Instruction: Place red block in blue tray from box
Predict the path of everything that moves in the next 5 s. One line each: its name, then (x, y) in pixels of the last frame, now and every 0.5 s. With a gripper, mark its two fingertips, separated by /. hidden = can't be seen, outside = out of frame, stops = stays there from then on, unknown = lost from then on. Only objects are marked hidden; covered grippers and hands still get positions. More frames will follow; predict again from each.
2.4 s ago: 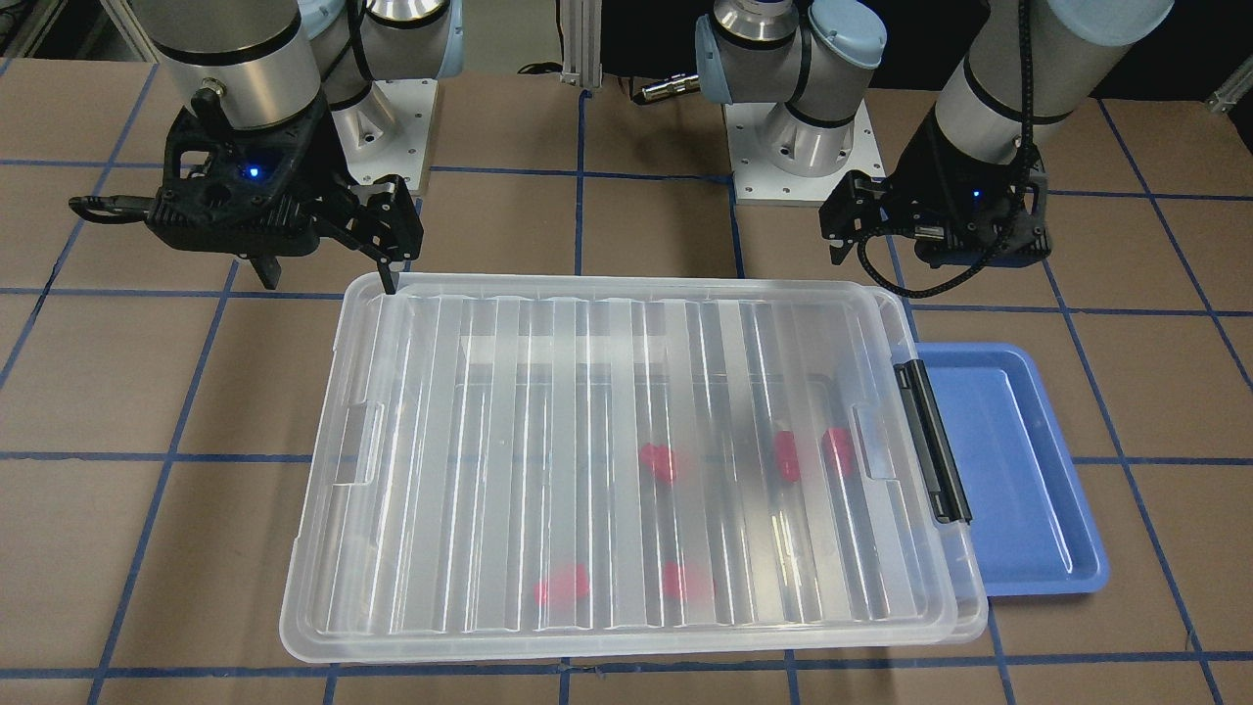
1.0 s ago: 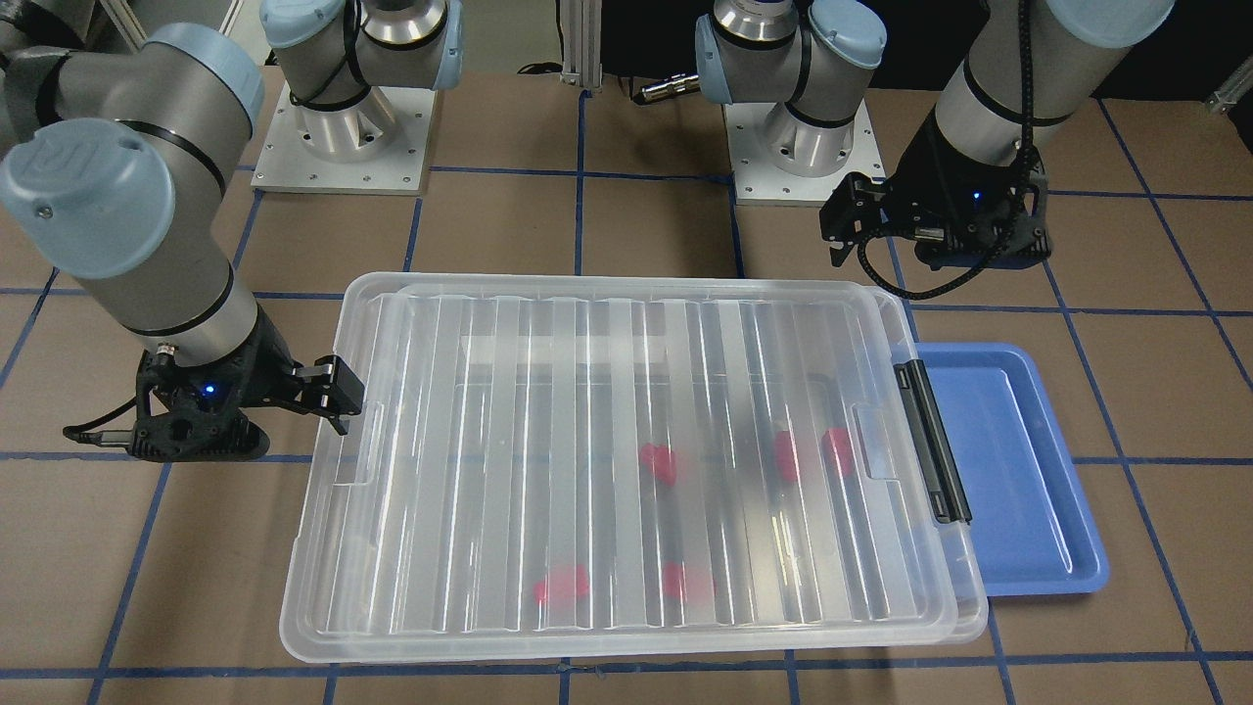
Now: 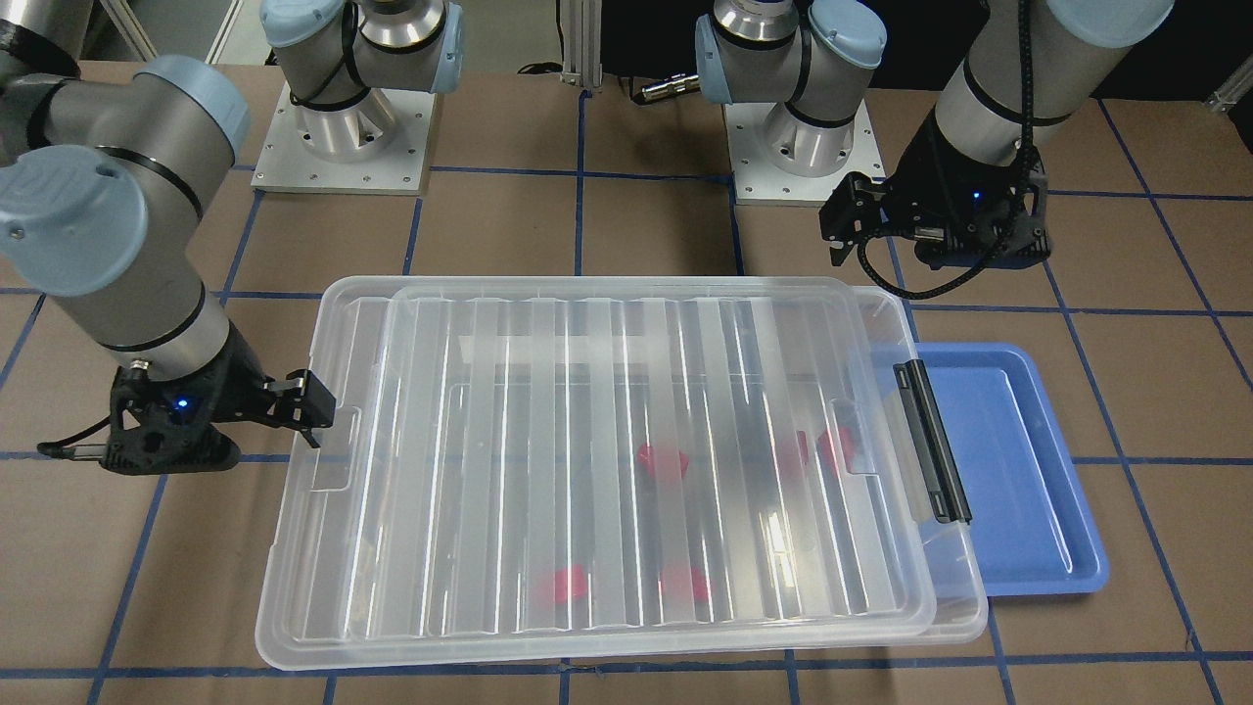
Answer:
clear plastic box lid: (593, 460) (533, 461) (472, 462) (421, 462) (406, 462) stops
robot's left gripper: (930, 267)/(840, 263) (929, 270)/(840, 265) (931, 283)/(842, 277) (933, 316)/(843, 310) (904, 373)/(821, 368) (869, 398)/(804, 394) (853, 418)/(794, 414) (839, 435)/(783, 431) (831, 449)/(777, 445) (824, 454)/(772, 450) (812, 455)/(779, 452)
robot's right gripper: (316, 438)/(223, 444) (223, 449)/(129, 450) (159, 446)/(65, 446) (138, 445)/(43, 445) (122, 443)/(27, 441) (103, 445)/(4, 443) (86, 349)/outside (223, 279)/(114, 271) (320, 272)/(214, 259) stops

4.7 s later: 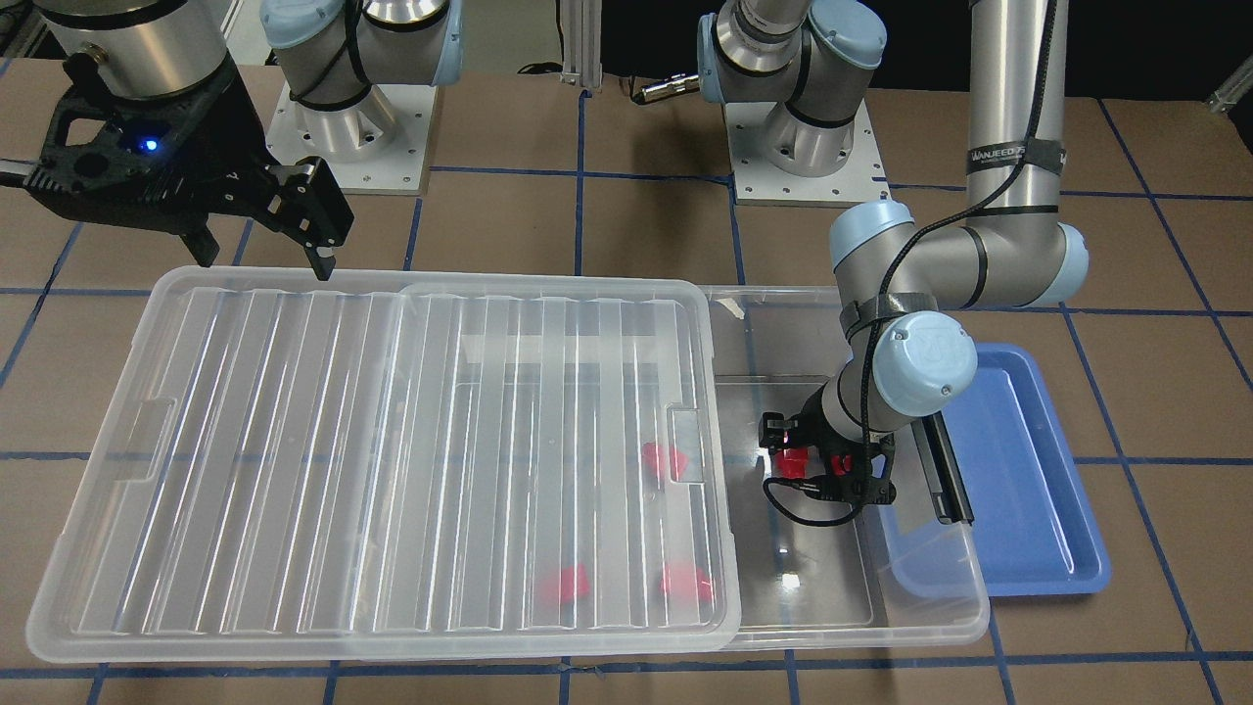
clear plastic box lid: (403, 462) (403, 462) (403, 462) (403, 462) (403, 462) (403, 462) (403, 462) (403, 462) (437, 462) (479, 462) (530, 462)
red block: (789, 456) (801, 459) (815, 460) (857, 421) (950, 415) (1045, 411) (1041, 426) (1001, 448) (983, 452) (970, 452) (961, 452)
robot's left gripper: (821, 454)/(773, 451) (805, 456)/(786, 454) (820, 455)/(799, 453) (863, 416)/(838, 414) (947, 387)/(921, 387) (1072, 398)/(1048, 396) (1051, 436)/(1031, 434) (1007, 448)/(988, 446) (995, 451)/(973, 448) (1042, 450)/(978, 444) (1109, 427)/(1033, 426)
robot's right gripper: (324, 273)/(217, 260) (324, 272)/(216, 260) (323, 273)/(216, 260) (323, 273)/(216, 260) (324, 273)/(217, 260) (314, 277)/(206, 268) (104, 321)/outside (70, 391)/outside (117, 413)/(27, 414) (167, 419)/(78, 423) (240, 421)/(151, 425)

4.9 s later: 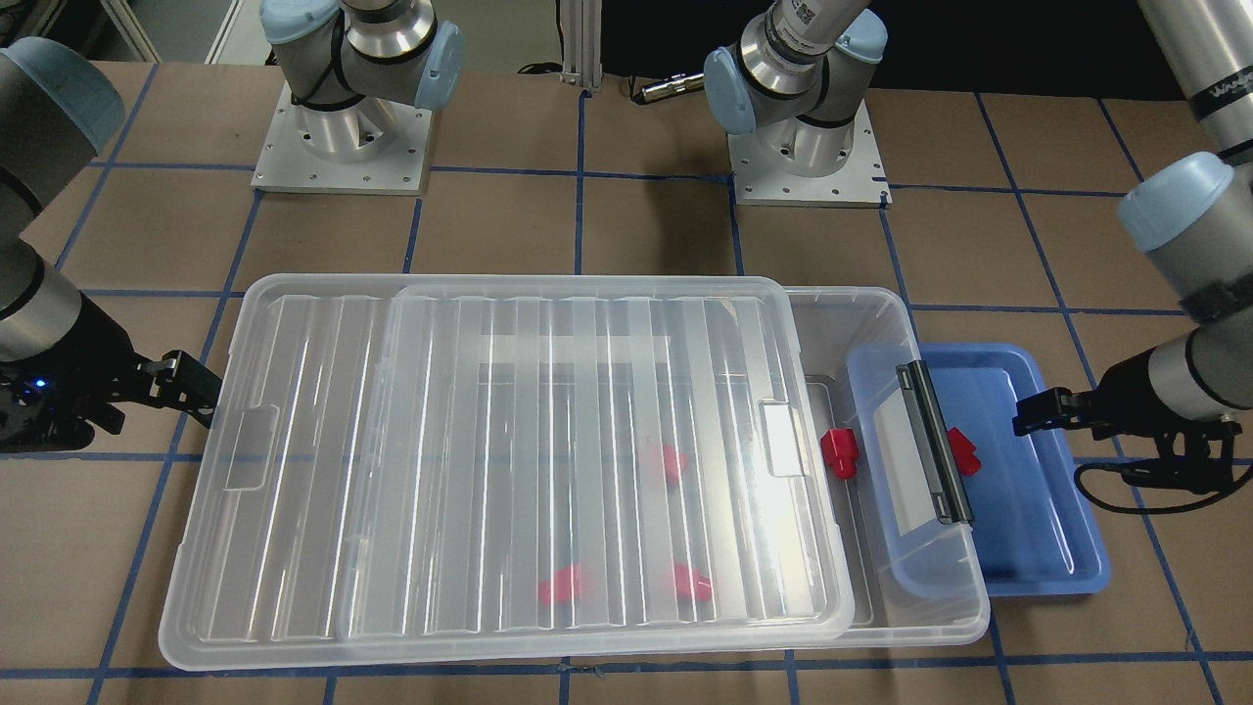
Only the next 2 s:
clear plastic box lid: (509, 462) (581, 461) (630, 460) stops
robot's left gripper: (1093, 437)/(1020, 433) (1107, 387)/(1022, 393) (1021, 323)/(927, 331) (971, 296)/(878, 302) (941, 295)/(851, 298)
robot's right gripper: (214, 420)/(126, 425) (298, 419)/(211, 421) (325, 416)/(237, 419) (303, 411)/(208, 413) (309, 295)/(207, 292)

